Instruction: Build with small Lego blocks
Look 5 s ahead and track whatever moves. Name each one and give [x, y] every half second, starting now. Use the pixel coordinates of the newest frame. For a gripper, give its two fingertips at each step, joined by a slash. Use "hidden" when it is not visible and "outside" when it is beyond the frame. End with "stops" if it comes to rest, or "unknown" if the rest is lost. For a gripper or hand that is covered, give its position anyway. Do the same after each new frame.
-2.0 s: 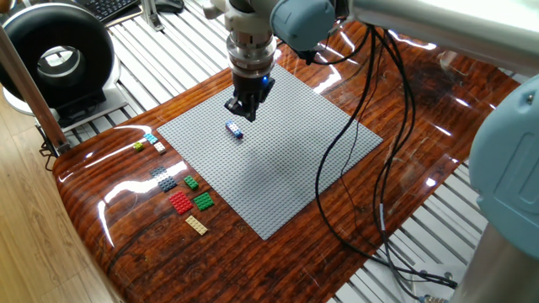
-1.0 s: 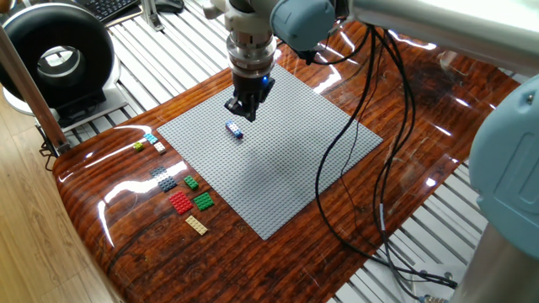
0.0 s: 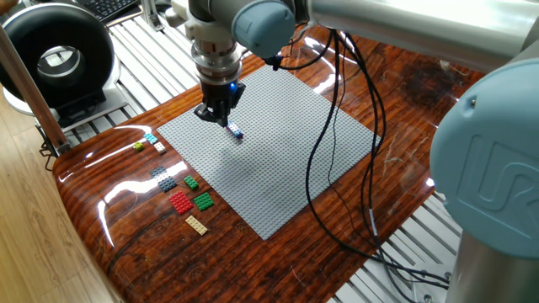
gripper: [223, 123]/[223, 123] [222, 126]/[223, 126] [223, 127]/[224, 127] [226, 133]/[227, 132] [230, 136]/[230, 136] [233, 137]/[233, 136] [236, 136]/[236, 135] stops

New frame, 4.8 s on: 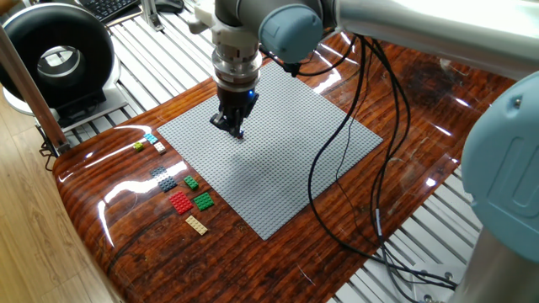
gripper: [234, 133]/[234, 133] [239, 134]/[240, 133] [243, 133]/[243, 132] [248, 136]/[249, 136] [251, 138]/[251, 138] [251, 138]/[251, 138] [251, 140]/[252, 139] [252, 140]/[253, 140] [250, 139]/[251, 139] [247, 137]/[247, 136] [245, 136]/[245, 135]

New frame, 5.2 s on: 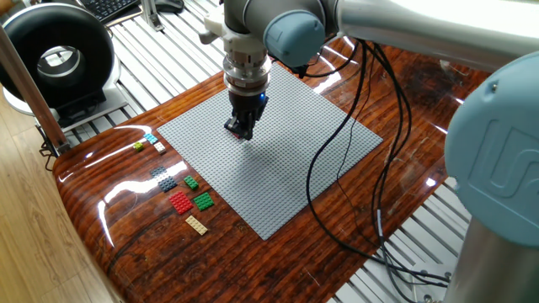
gripper: [247, 137]/[247, 136] [245, 136]/[245, 135] [244, 135]/[244, 135] [243, 134]/[244, 134] [243, 134]/[244, 134] [245, 135]/[245, 135] [245, 135]/[245, 135] [241, 134]/[242, 134] [232, 133]/[233, 133] [227, 131]/[227, 130] [218, 133]/[219, 132]

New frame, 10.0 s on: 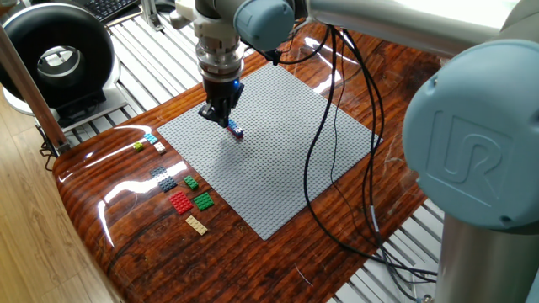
gripper: [223, 124]/[223, 124] [223, 124]/[223, 124] [231, 120]/[231, 120] [231, 119]/[232, 118] [233, 117]/[233, 117] [233, 115]/[234, 115] stops

